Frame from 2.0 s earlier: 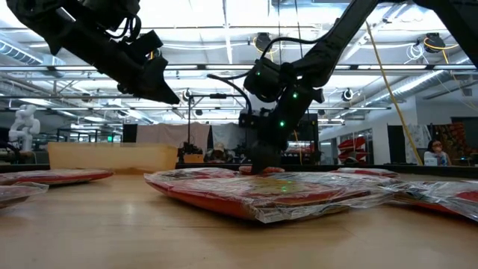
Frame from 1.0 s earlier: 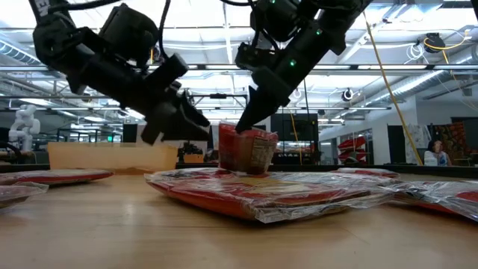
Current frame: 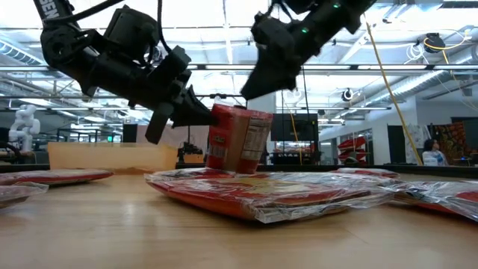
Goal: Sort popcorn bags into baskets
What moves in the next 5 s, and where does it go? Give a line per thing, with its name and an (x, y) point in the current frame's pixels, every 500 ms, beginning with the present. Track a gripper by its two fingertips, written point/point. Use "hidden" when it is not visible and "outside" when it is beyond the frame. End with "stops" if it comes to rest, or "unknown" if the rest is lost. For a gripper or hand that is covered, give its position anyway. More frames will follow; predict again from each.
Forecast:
red popcorn bag: (239, 139) (245, 126) (240, 68) (241, 58) (241, 59) (245, 74) (241, 64) (210, 72) (203, 67) (175, 74) (128, 116)
robot's left gripper: (218, 120)/(218, 120) (222, 106)/(222, 107) (216, 47)/(216, 48) (215, 39)/(215, 41) (212, 49)/(212, 55) (198, 88)/(205, 87) (187, 58)/(190, 47) (198, 73)/(199, 46) (197, 64)/(196, 62) (165, 68)/(166, 67) (122, 104)/(123, 103)
robot's right gripper: (246, 95)/(249, 98) (280, 116)/(290, 131) (265, 78)/(270, 103) (253, 58)/(256, 84) (248, 61)/(249, 64) (252, 73)/(252, 73) (249, 64)/(249, 65) (219, 72)/(220, 72) (217, 68)/(217, 69) (224, 71)/(232, 77) (226, 84)/(234, 89)

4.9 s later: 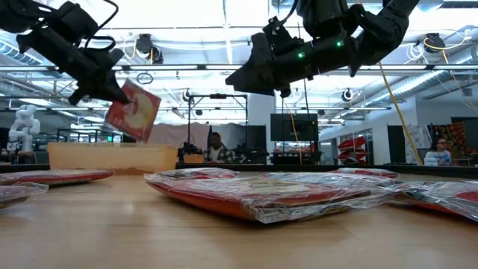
red popcorn bag: (133, 111) (108, 133) (98, 145) (88, 157) (84, 162) stops
red popcorn bag: (364, 173) (364, 173) (364, 173) (364, 173) (364, 173) (364, 173) (364, 173) (365, 173) (357, 172) (314, 161) (290, 151)
robot's left gripper: (127, 103)/(128, 103) (104, 124)/(106, 124) (93, 139)/(99, 138) (88, 138)/(103, 138) (91, 116)/(105, 117) (146, 90)/(153, 85) (169, 79)/(171, 71) (169, 78)/(171, 69) (171, 74)/(173, 65) (209, 79)/(210, 78) (252, 111)/(253, 127)
robot's right gripper: (226, 84)/(234, 89) (226, 84)/(234, 90) (227, 86)/(234, 91) (227, 86)/(234, 91) (237, 112)/(245, 117) (296, 127)/(306, 131) (361, 157)/(361, 153) (374, 182)/(367, 172) (344, 167)/(344, 166) (307, 144)/(307, 144) (287, 121)/(287, 121)

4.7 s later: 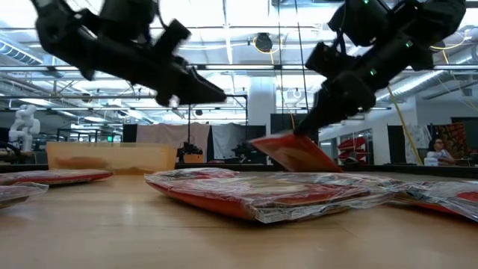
red popcorn bag: (297, 155) (286, 148) (276, 138) (253, 134) (247, 129) (247, 118) (244, 83) (241, 58) (234, 41) (213, 59) (189, 79)
robot's left gripper: (224, 94)/(226, 99) (266, 117)/(268, 128) (248, 106)/(249, 107) (230, 96)/(230, 96) (231, 94)/(232, 94) (216, 80)/(219, 79) (206, 70)/(206, 62) (215, 36)/(213, 27) (227, 42)/(226, 35) (220, 47)/(219, 46) (177, 78)/(178, 77)
robot's right gripper: (296, 131)/(296, 131) (285, 119)/(285, 119) (286, 82)/(287, 83) (260, 101)/(268, 102) (251, 122)/(256, 122) (251, 109)/(252, 109) (246, 55)/(246, 55) (247, 37)/(247, 38) (247, 34)/(247, 35) (248, 44)/(249, 48) (250, 80)/(257, 84)

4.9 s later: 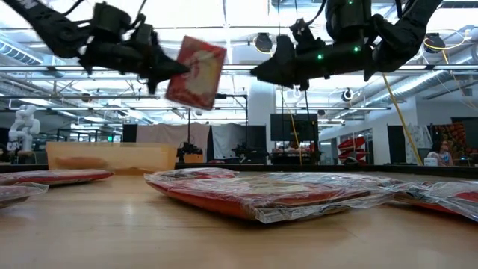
red popcorn bag: (196, 73) (165, 104) (153, 110) (145, 122) (143, 131) (139, 153) (137, 166) stops
red popcorn bag: (196, 174) (196, 174) (196, 174) (196, 174) (196, 174) (196, 174) (196, 174) (196, 174) (196, 174) (194, 173) (186, 160)
robot's left gripper: (188, 72)/(188, 71) (151, 109)/(151, 108) (148, 111)/(149, 110) (141, 121)/(141, 120) (138, 126)/(140, 123) (131, 123)/(140, 117) (144, 104)/(150, 97) (157, 104)/(157, 100) (146, 116)/(144, 113) (148, 128)/(146, 128) (163, 124)/(159, 128)
robot's right gripper: (249, 74)/(256, 79) (251, 85)/(257, 89) (250, 83)/(257, 88) (250, 83)/(257, 88) (250, 82)/(257, 88) (250, 83)/(257, 89) (245, 92)/(254, 98) (204, 138)/(215, 140) (205, 171)/(211, 162) (205, 183)/(208, 180) (195, 146)/(195, 146)

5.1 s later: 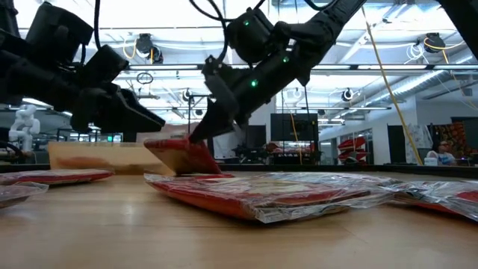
red popcorn bag: (183, 156) (178, 149) (194, 120) (207, 86) (221, 44) (231, 40) (243, 98) (220, 121) (218, 123) (197, 80) (187, 42)
robot's left gripper: (165, 123)/(161, 128) (165, 131)/(164, 133) (176, 95)/(176, 94) (177, 55)/(177, 55) (193, 15)/(192, 14) (195, 33)/(193, 24) (208, 64)/(209, 50) (222, 95)/(221, 88) (225, 104)/(225, 104) (202, 62)/(202, 62) (180, 18)/(180, 16)
robot's right gripper: (193, 141)/(193, 141) (187, 124)/(187, 124) (218, 82)/(221, 84) (228, 112)/(233, 112) (227, 67)/(230, 73) (236, 73)/(236, 74) (268, 122)/(268, 123) (249, 145)/(250, 145) (244, 143)/(245, 144) (239, 123)/(245, 125) (211, 51)/(218, 59)

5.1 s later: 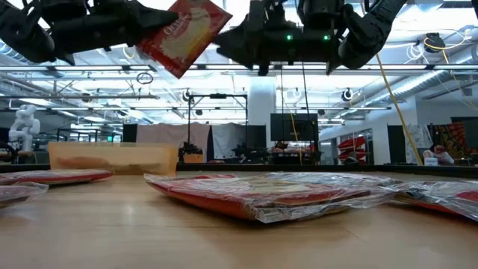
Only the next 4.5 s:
red popcorn bag: (184, 34) (187, 27) (187, 41) (184, 72) (184, 75) (175, 68) (159, 57) (147, 70) (130, 94) (119, 104)
robot's left gripper: (178, 18)/(178, 16) (181, 12)/(180, 10) (181, 26)/(180, 21) (173, 72)/(170, 58) (184, 72)/(182, 63) (177, 58)/(176, 57) (157, 54)/(157, 54) (147, 63)/(147, 62) (131, 90)/(131, 89) (115, 103)/(115, 102)
robot's right gripper: (210, 41)/(215, 50) (193, 22)/(197, 31) (193, 47)/(194, 48) (193, 73)/(194, 74) (194, 76)/(194, 77) (195, 69)/(196, 74) (203, 89)/(207, 95) (198, 83)/(202, 89) (201, 91)/(204, 97) (202, 93)/(204, 97)

